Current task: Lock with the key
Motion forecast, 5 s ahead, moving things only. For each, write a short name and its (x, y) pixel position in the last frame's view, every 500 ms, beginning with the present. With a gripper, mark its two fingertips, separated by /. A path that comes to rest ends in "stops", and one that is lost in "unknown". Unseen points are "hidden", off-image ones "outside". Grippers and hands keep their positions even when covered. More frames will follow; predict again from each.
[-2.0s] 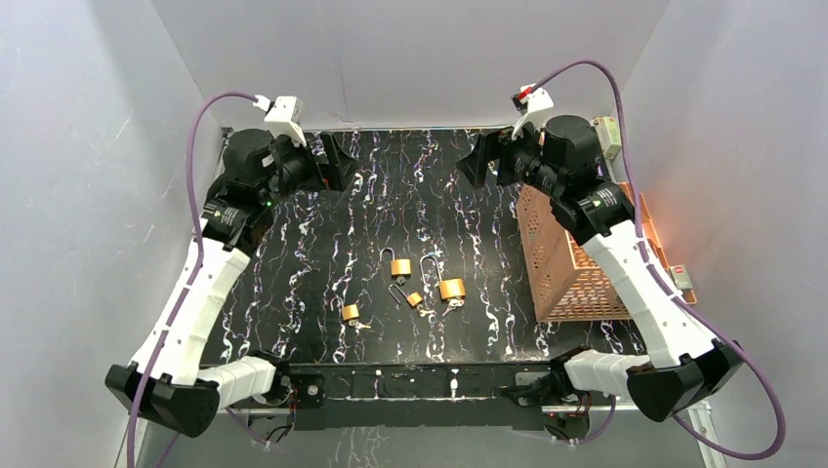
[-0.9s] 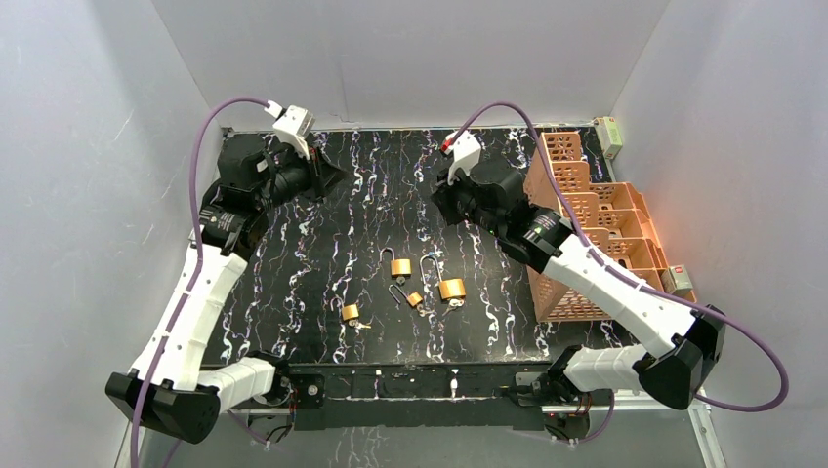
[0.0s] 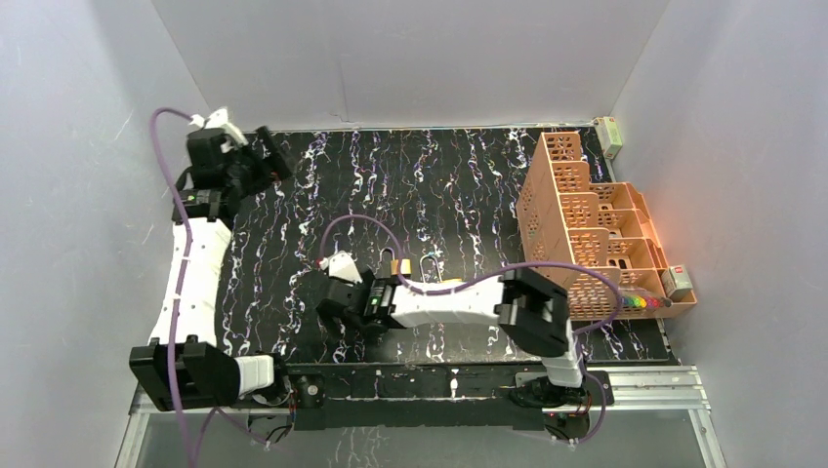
small brass padlock: hidden hidden hidden hidden hidden (385, 212) (388, 210) (394, 184) (394, 152) stops
small metal key: hidden hidden hidden hidden hidden (394, 221) (397, 225) hidden (413, 158) hidden hidden
robot's left gripper: (262, 178)/(296, 160) (264, 181)/(293, 160) (268, 181)/(297, 162) (288, 169)/(312, 162) (340, 174)/(339, 195) (376, 194)/(372, 209) (380, 204)/(379, 204) (383, 198)/(382, 199) (384, 149)/(384, 150) (382, 137)/(382, 139) (382, 137)/(382, 138)
robot's right gripper: (336, 326)/(369, 308) (336, 321)/(365, 312) (337, 316)/(359, 309) (368, 314)/(377, 310) (383, 244)/(391, 240) (384, 208)/(389, 204) (386, 215)/(391, 212) (391, 203)/(403, 191) (410, 194)/(422, 166) (399, 170)/(409, 144) (389, 159)/(391, 152)

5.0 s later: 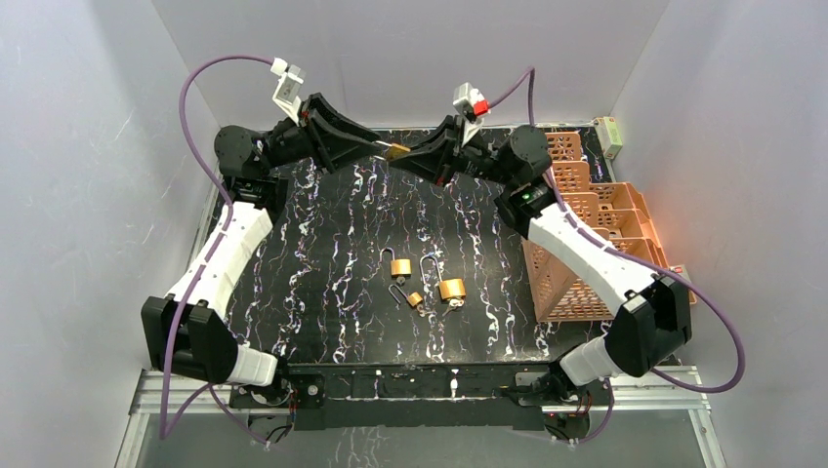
small brass padlock: (392, 150) (433, 156) (423, 160) (415, 165) (415, 164) (417, 163) (417, 163) (417, 162) (419, 158) stops
robot's left gripper: (381, 135)/(381, 146) (382, 151)/(377, 178) (399, 162)/(393, 180) (401, 163)/(397, 173) (403, 165)/(403, 167) (408, 165)/(408, 166) (409, 165)/(408, 166) (408, 165)/(407, 166) (410, 160)/(410, 162) stops
robot's right gripper: (392, 157)/(392, 156) (435, 166)/(434, 164) (423, 169)/(422, 167) (417, 173)/(416, 171) (416, 173)/(415, 172) (417, 172)/(416, 170) (417, 172)/(416, 170) (416, 170)/(415, 168) (420, 166)/(418, 163) stops

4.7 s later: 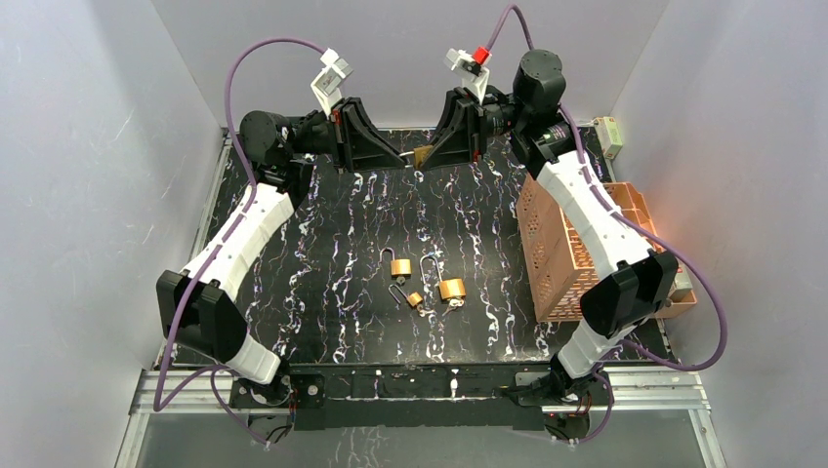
small brass padlock: (417, 156) (416, 154) (416, 152) (416, 150) (416, 147) (408, 142) (402, 144) (399, 149) (379, 146) (321, 175) (286, 228)
robot's left gripper: (410, 162)/(410, 163) (406, 158)/(405, 159) (401, 151)/(400, 152) (400, 154)/(399, 155) (405, 155)/(404, 157) (407, 150)/(406, 151) (404, 148)/(403, 149) (388, 145)/(387, 146) (387, 146)/(387, 147) (349, 141)/(349, 142) (286, 191)/(288, 190)
robot's right gripper: (416, 167)/(414, 165) (416, 163)/(415, 161) (416, 155)/(415, 153) (418, 157)/(417, 154) (419, 157)/(418, 154) (412, 154)/(411, 152) (403, 154)/(401, 151) (404, 164)/(403, 146) (413, 155)/(413, 141) (450, 148)/(450, 148) (336, 244)/(336, 244)

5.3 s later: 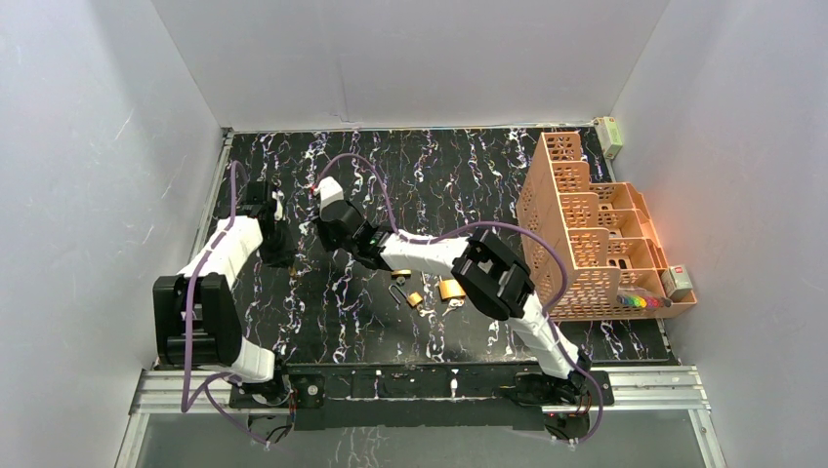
medium brass padlock: (399, 265) (399, 265) (399, 265) (399, 265) (399, 265) hidden hidden hidden hidden hidden (385, 237)
robot's left gripper: (288, 265)/(290, 264) (291, 264)/(293, 263) (287, 249)/(297, 245) (273, 229)/(309, 216) (275, 226)/(310, 212) (275, 226)/(311, 213) (278, 225)/(313, 211) (278, 218)/(314, 205) (278, 218)/(314, 205) (279, 220)/(314, 207) (318, 199)/(343, 193)
robot's right gripper: (319, 233)/(319, 233) (317, 240)/(317, 240) (318, 257)/(342, 246) (384, 229)/(415, 224) (388, 265)/(417, 260) (386, 275)/(411, 271) (391, 283)/(419, 279) (379, 270)/(404, 268) (383, 268)/(409, 267) (381, 262)/(398, 261) (389, 269)/(405, 267)

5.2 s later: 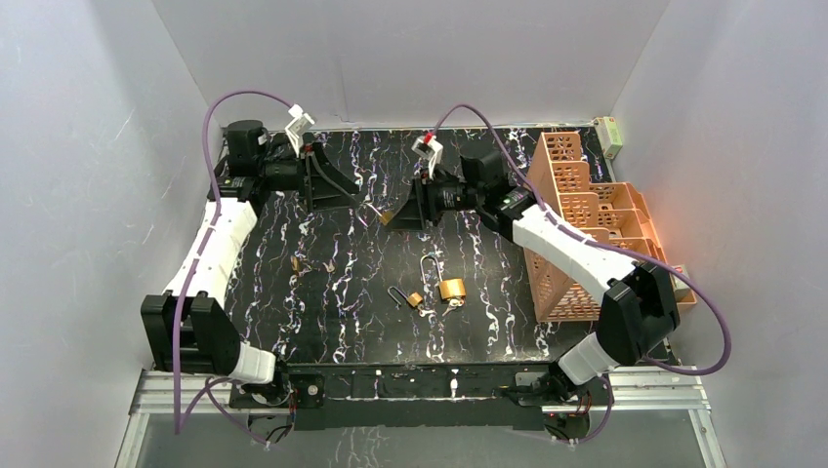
medium brass padlock: (382, 216) (377, 212) (381, 203) (384, 202) (385, 198) (385, 180) (380, 152) (380, 151) (379, 151) (398, 147) (399, 161)
robot's left gripper: (360, 190)/(359, 203) (381, 195)/(378, 203) (378, 203)/(376, 210) (373, 201)/(371, 206) (373, 196)/(373, 197) (369, 156)/(370, 156) (364, 144)/(364, 145) (362, 143)/(362, 145) (360, 136)/(357, 162) (368, 160)/(362, 179) (378, 169)/(374, 177)
robot's right gripper: (386, 226)/(392, 220) (379, 224)/(385, 219) (386, 213)/(392, 208) (389, 211)/(395, 207) (389, 211)/(395, 207) (415, 200)/(430, 172) (389, 177)/(404, 142) (374, 167)/(382, 144) (375, 166)/(377, 159) (407, 172)/(405, 165) (402, 174)/(399, 170)

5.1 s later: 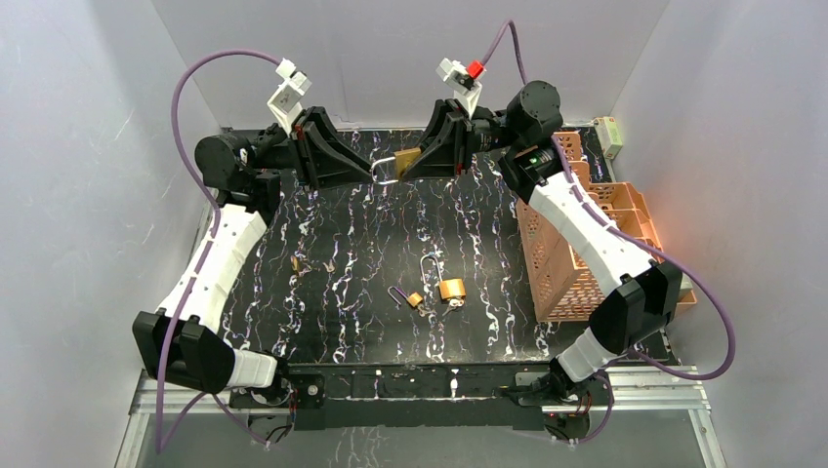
medium brass padlock: (400, 164) (402, 162) (404, 160) (402, 161) (399, 157) (400, 138) (404, 144) (406, 150) stops
robot's left gripper: (377, 170)/(375, 176) (379, 168)/(378, 172) (382, 164)/(381, 166) (388, 166)/(387, 168) (389, 168)/(388, 170) (385, 120)/(386, 122) (394, 129)/(395, 130) (394, 132)/(395, 133) stops
robot's right gripper: (402, 174)/(399, 170) (402, 175)/(400, 170) (404, 172)/(401, 167) (401, 173)/(398, 168) (395, 176)/(392, 171) (388, 144)/(390, 138) (390, 168)/(399, 148) (415, 167)/(427, 141) (433, 175)/(436, 151) (427, 179)/(424, 159) (415, 169)/(415, 169)

